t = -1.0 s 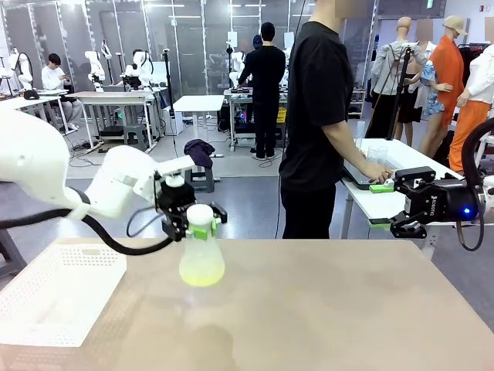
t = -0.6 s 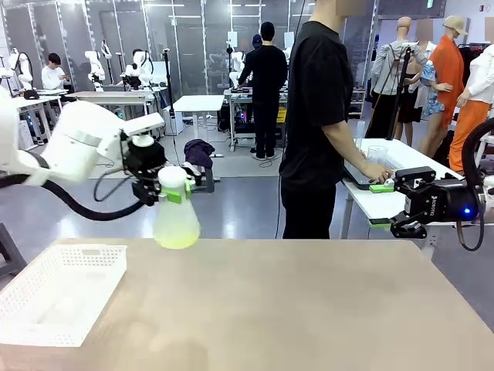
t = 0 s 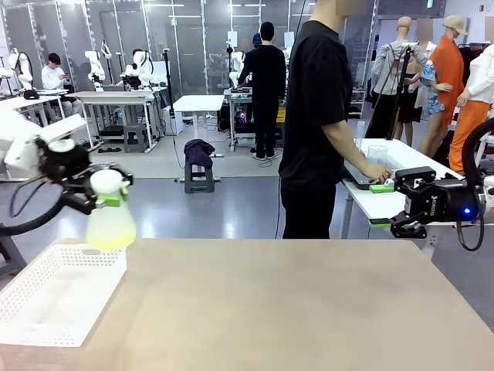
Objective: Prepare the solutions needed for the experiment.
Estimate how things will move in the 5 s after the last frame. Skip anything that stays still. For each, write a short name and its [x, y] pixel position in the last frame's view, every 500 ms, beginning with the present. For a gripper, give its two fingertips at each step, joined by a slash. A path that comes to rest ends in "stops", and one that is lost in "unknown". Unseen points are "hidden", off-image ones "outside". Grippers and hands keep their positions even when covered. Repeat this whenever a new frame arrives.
conical flask with yellow liquid: [110, 213] [57, 237] [52, 249] [57, 259] [67, 271] [73, 275] stops
robot's left gripper: [124, 206]/[132, 200] [75, 223]/[82, 217] [65, 232]/[71, 227] [68, 242]/[74, 237] [73, 256]/[80, 251] [81, 260]/[87, 254] [76, 264]/[93, 250] [67, 268]/[91, 249] [65, 269]/[91, 248] [65, 269]/[91, 248] [47, 268]/[73, 247]

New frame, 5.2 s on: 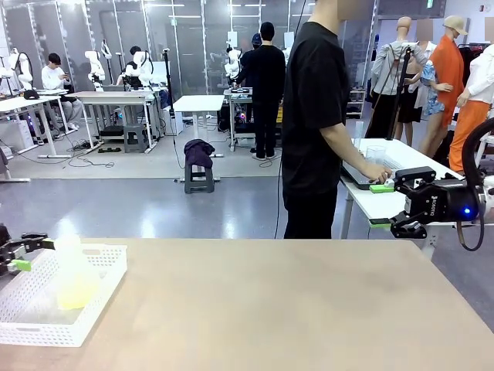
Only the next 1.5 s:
robot's left gripper: [31, 267]/[57, 247] [13, 253]/[40, 250] [5, 225]/[27, 245] outside/[18, 244]

